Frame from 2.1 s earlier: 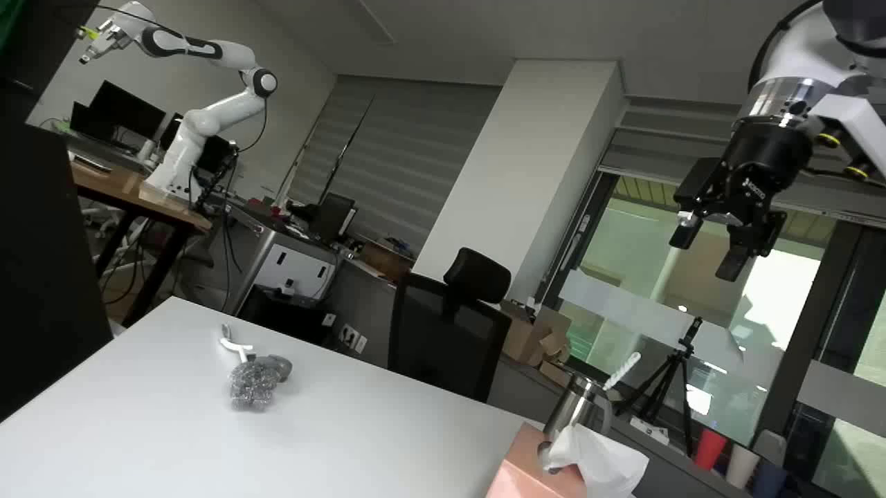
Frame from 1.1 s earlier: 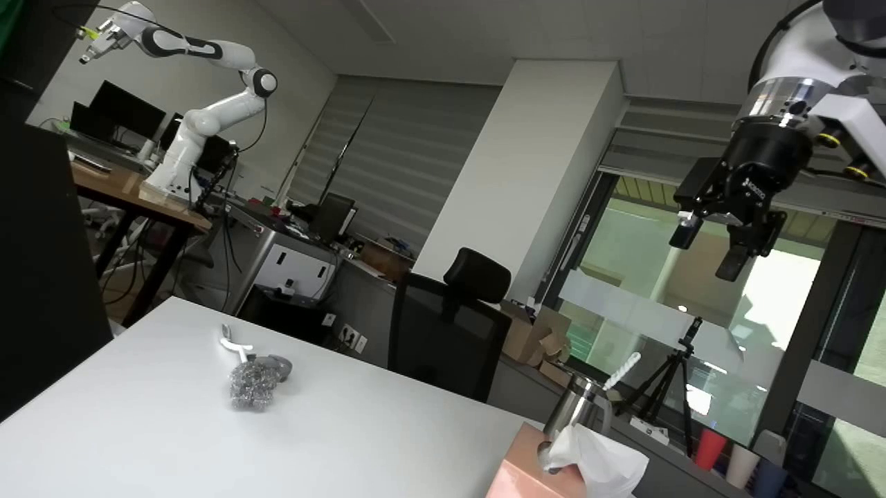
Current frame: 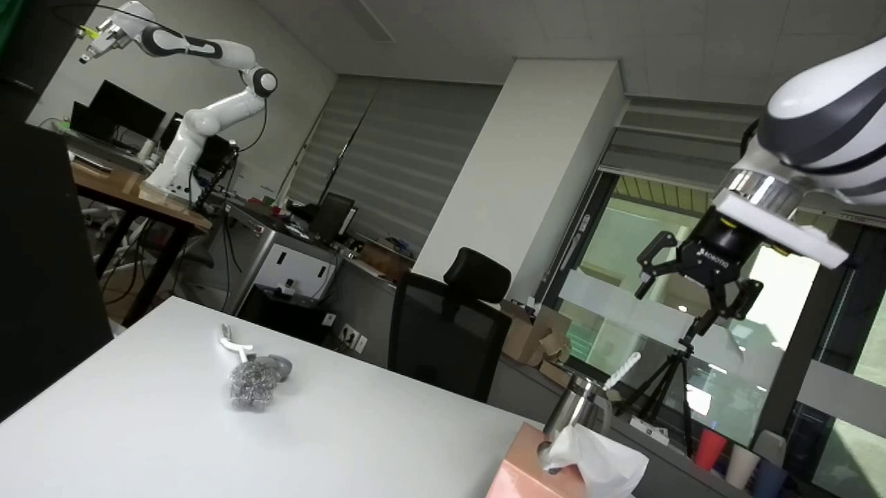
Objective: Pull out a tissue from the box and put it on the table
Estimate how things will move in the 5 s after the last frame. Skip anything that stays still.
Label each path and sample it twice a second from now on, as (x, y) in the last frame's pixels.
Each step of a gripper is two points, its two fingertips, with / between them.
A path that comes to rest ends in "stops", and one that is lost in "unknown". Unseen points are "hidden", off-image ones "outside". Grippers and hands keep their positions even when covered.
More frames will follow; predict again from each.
gripper: (695, 331)/(640, 299) (677, 391)/(620, 355) (675, 392)/(619, 355) (675, 392)/(619, 355) (674, 393)/(618, 355) (667, 393)/(622, 351) (650, 409)/(621, 365) (654, 433)/(626, 386) (671, 483)/(631, 429) (675, 474)/(635, 421) (655, 453)/(619, 402)

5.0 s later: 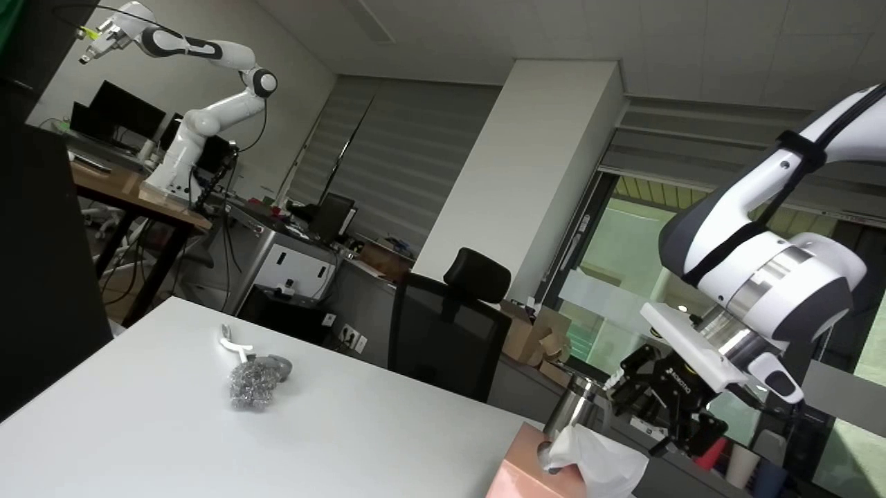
white tissue: (595, 459) (595, 459) (595, 459) (595, 459) (595, 461) (595, 459) (601, 446) (586, 401) (593, 352) (579, 279) (572, 277)
gripper: (655, 453)/(619, 402) (649, 471)/(609, 417) (637, 476)/(598, 423) (638, 481)/(598, 428) (630, 477)/(603, 441) (616, 462)/(610, 455) (612, 423)/(611, 422) (614, 349)/(614, 348) (620, 286)/(620, 285) (617, 235)/(617, 234) (610, 231)/(610, 231)

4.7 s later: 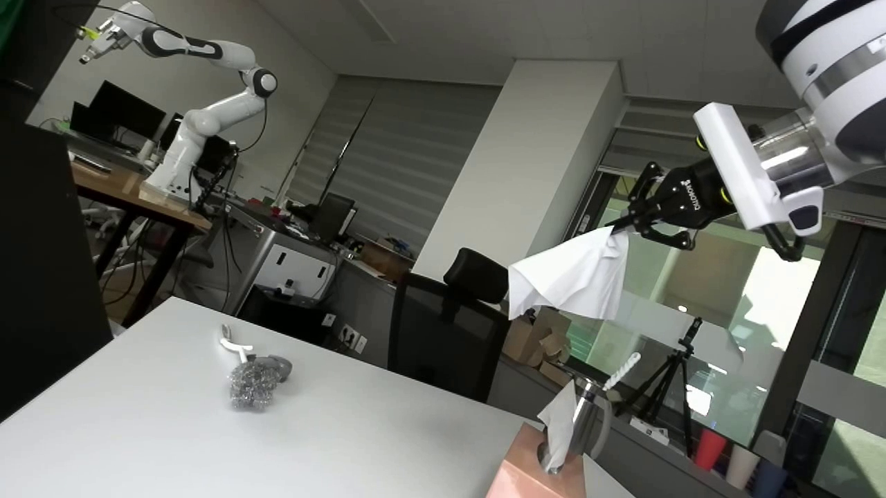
white tissue: (572, 277) (573, 278) (573, 278) (538, 282) (480, 312) (423, 345) (387, 392) (352, 438) (345, 455) stops
gripper: (611, 231)/(610, 230) (610, 231)/(610, 231) (609, 230)/(609, 230) (571, 233)/(571, 233) (506, 265)/(506, 264) (455, 305)/(454, 305) (415, 363)/(415, 363) (401, 433)/(397, 422) (407, 446)/(392, 406) (436, 466)/(410, 407) (439, 471)/(411, 411)

